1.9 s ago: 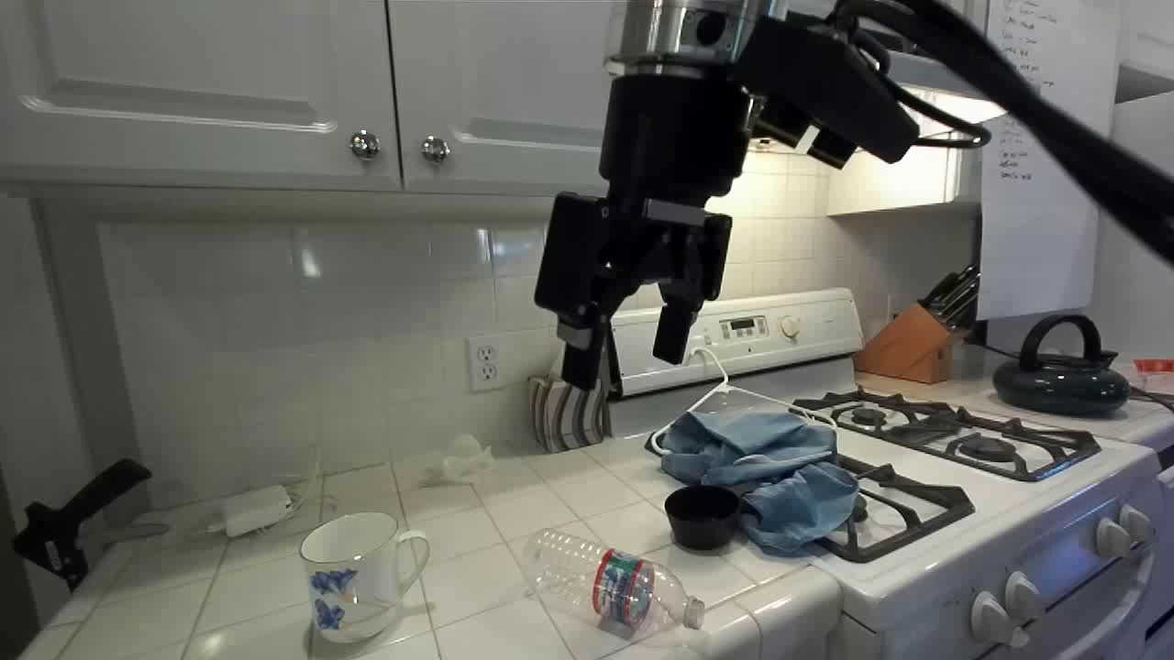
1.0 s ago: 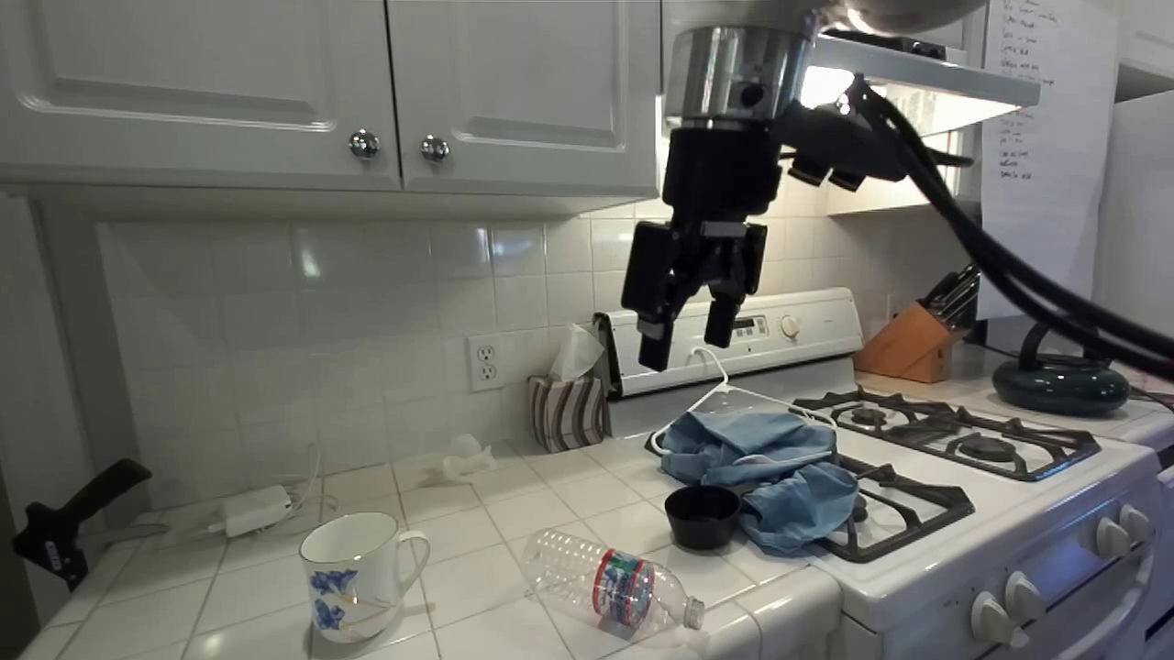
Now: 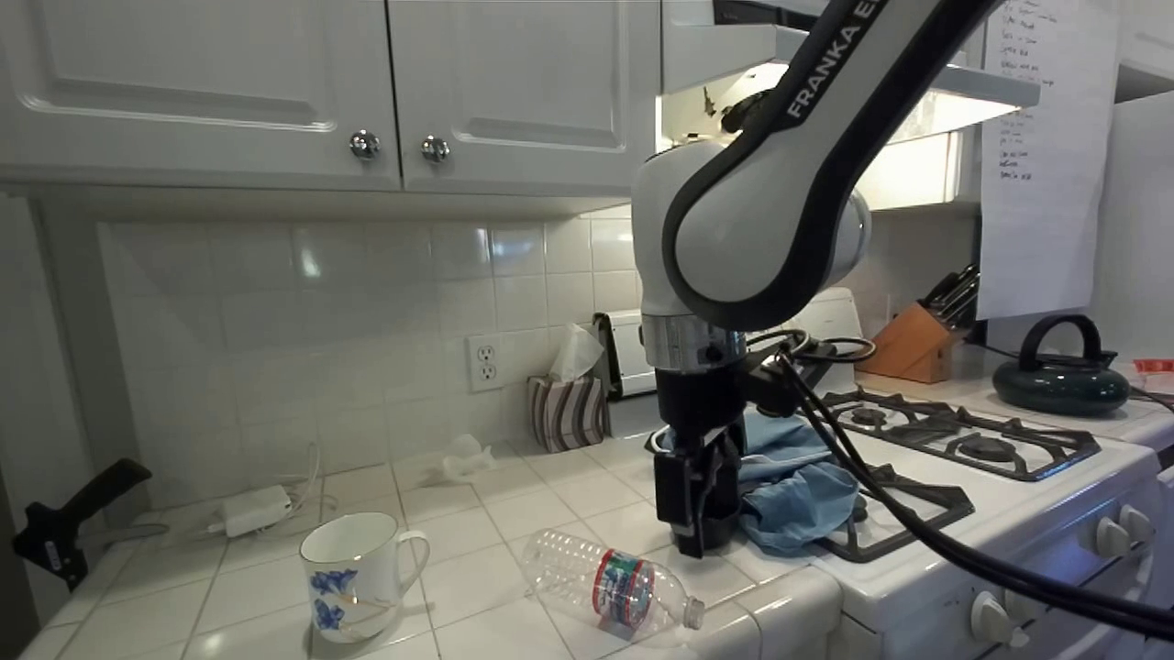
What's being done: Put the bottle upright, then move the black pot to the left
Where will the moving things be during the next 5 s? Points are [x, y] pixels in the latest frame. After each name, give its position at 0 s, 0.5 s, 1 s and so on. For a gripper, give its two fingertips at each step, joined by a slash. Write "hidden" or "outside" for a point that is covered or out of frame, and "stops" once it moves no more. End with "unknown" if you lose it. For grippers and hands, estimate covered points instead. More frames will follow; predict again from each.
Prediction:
clear plastic water bottle: [607, 583] [607, 583] [607, 583] [607, 583] [599, 587] [628, 572] [715, 524] [756, 490] [778, 483] [767, 477] [743, 453]
gripper: [728, 502]/[694, 549] [730, 514]/[696, 563] [738, 576]/[718, 641] [709, 589]/[695, 654] [691, 617]/[685, 645] [710, 613]/[705, 637] [831, 515]/[832, 539] [878, 436]/[888, 453] [891, 421]/[901, 433] [872, 407]/[881, 417] [822, 359]/[829, 366]

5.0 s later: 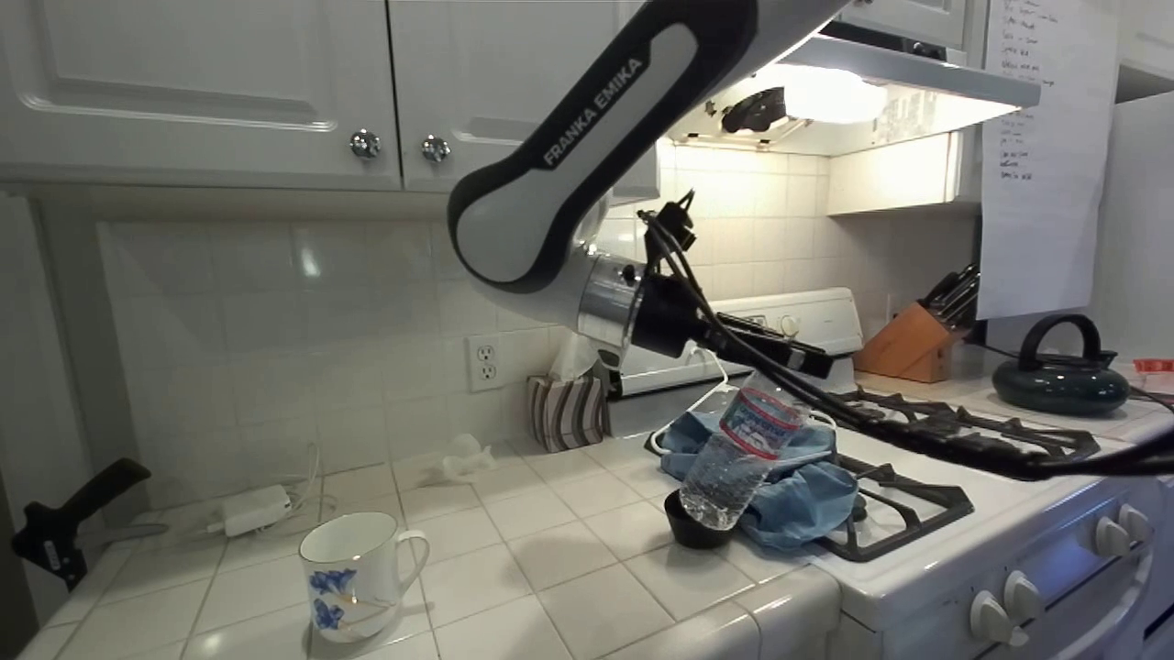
clear plastic water bottle: [743, 453] [702, 478] [689, 489] [691, 494] [694, 498] [698, 501] [701, 503] stops
gripper: [822, 359]/[829, 366] [753, 380]/[758, 388] [739, 407]/[744, 416] [728, 410]/[734, 418] [725, 402]/[729, 409] [724, 407]/[728, 416] [729, 410]/[733, 419] [724, 399]/[731, 418] [695, 368]/[704, 394] [663, 333]/[663, 360] [669, 306]/[669, 331]

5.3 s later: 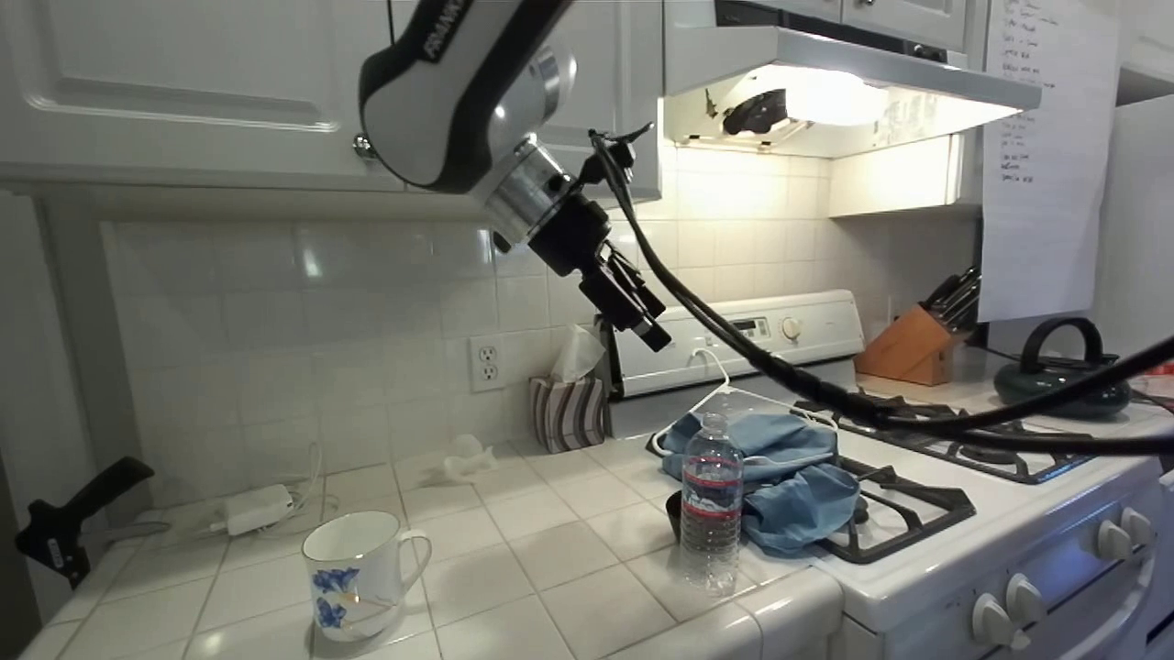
gripper: [660, 309]/[663, 339] [661, 332]/[665, 375] [704, 362]/[686, 405] [693, 350]/[656, 384] [728, 380]/[681, 401] [729, 382]/[680, 400] [749, 393]/[695, 403] [757, 423]/[704, 431] [748, 453]/[705, 460] [746, 477]/[708, 482] [747, 489]/[719, 492]

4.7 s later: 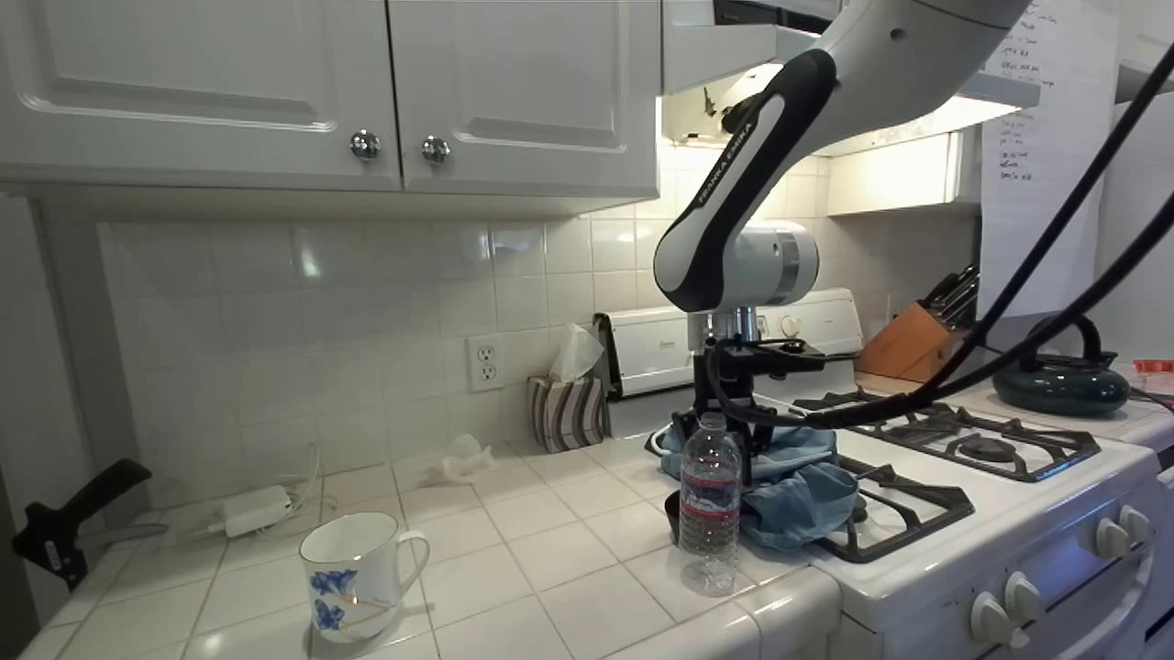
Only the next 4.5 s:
clear plastic water bottle: [710, 502] [710, 502] [710, 502] [711, 503] [717, 508] [745, 522] [807, 640] hidden hidden hidden
small black pot: [703, 515] [703, 515] [701, 515] [693, 517] [690, 519] [688, 523] [686, 523] [681, 518] [631, 510] [639, 528]
gripper: [746, 483]/[713, 487] [751, 496]/[721, 500] [750, 508]/[718, 512] [740, 512]/[716, 515] [737, 517]/[719, 518] [724, 513]/[722, 513] [719, 509]/[717, 509] [716, 505]/[715, 505] [664, 483]/[659, 484] [680, 477]/[644, 484]

